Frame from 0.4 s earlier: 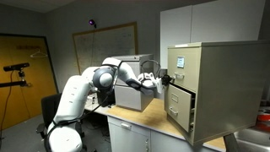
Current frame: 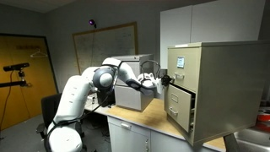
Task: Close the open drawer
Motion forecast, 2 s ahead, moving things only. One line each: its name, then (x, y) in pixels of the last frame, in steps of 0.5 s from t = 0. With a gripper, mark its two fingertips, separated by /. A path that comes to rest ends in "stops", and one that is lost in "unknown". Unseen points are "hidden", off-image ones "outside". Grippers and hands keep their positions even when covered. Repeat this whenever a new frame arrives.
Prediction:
gripper: (173, 77)/(173, 77) (173, 77)/(173, 77) (157, 90)/(157, 90) (153, 95)/(153, 95) (170, 90)/(170, 90)

